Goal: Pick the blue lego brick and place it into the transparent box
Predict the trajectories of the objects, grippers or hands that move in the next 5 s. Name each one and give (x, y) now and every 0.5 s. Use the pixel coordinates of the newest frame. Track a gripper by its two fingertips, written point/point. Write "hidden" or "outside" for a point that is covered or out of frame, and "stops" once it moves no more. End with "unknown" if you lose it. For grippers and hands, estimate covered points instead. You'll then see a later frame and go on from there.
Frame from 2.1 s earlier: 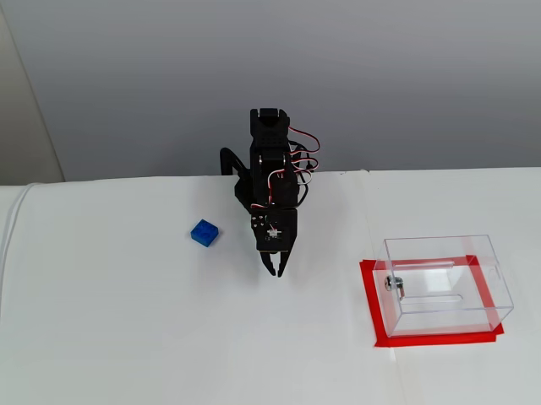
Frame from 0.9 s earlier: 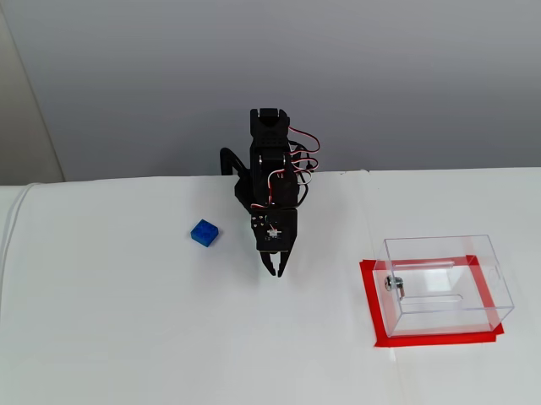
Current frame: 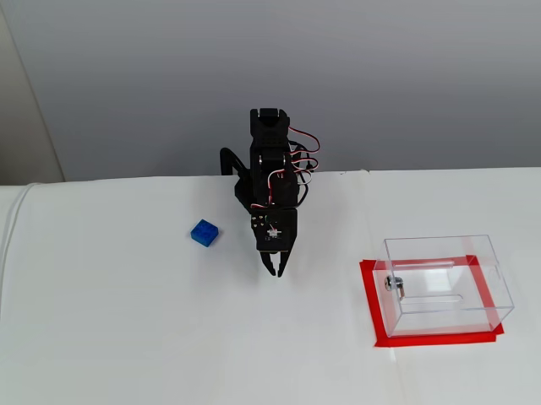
black robot gripper: (274, 274)/(280, 276) (274, 274)/(280, 276) (274, 274)/(280, 276) (266, 274)/(271, 277) (232, 269)/(237, 272) (199, 256)/(202, 261) (186, 247)/(189, 252) (182, 244)/(185, 248) (181, 242)/(184, 246) (183, 242)/(186, 246) (186, 243)/(189, 247)

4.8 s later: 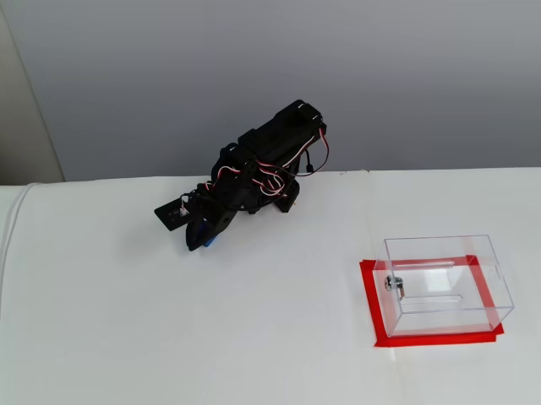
black robot gripper: (188, 246)/(191, 250) (183, 240)/(186, 244) (196, 230)/(199, 234) (203, 223)/(206, 226) (203, 221)/(207, 224) (203, 220)/(207, 223) (195, 216)/(208, 223) (195, 217)/(213, 228) (196, 223)/(216, 237) (197, 226)/(216, 239) (197, 229)/(216, 242)

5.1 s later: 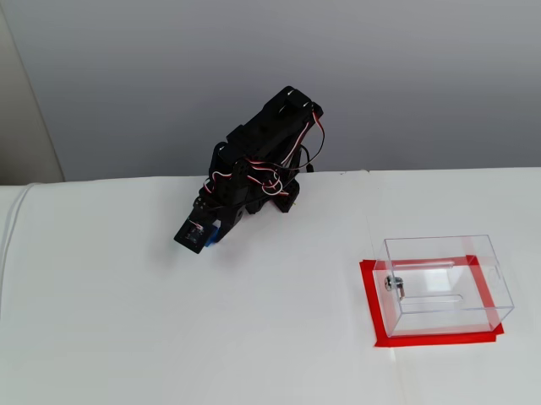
blue lego brick: (205, 234) (206, 236) (203, 242) (219, 251) (285, 260) (344, 250) (376, 241) (397, 244) (423, 256) (431, 257) (418, 294)
black robot gripper: (197, 230)/(216, 242) (197, 230)/(215, 243) (193, 236)/(212, 248) (206, 248)/(231, 256) (273, 264)/(297, 256) (332, 257)/(352, 242) (367, 249)/(381, 233) (389, 252)/(400, 235) (416, 266)/(427, 248) (426, 266)/(435, 249) (426, 273)/(436, 251)

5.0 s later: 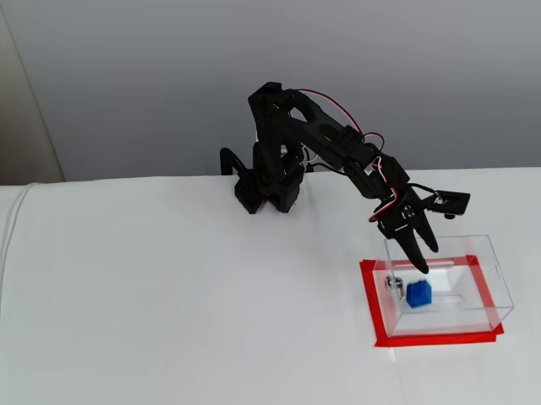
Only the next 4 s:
blue lego brick: (418, 294) (469, 306) stops
black robot gripper: (426, 273)/(436, 251) (426, 273)/(436, 251) (419, 250)/(425, 246) (362, 254)/(368, 253) (305, 259)/(311, 260) (288, 266)/(294, 267) (271, 272)/(277, 275) (264, 275)/(269, 277) (263, 274)/(268, 275)

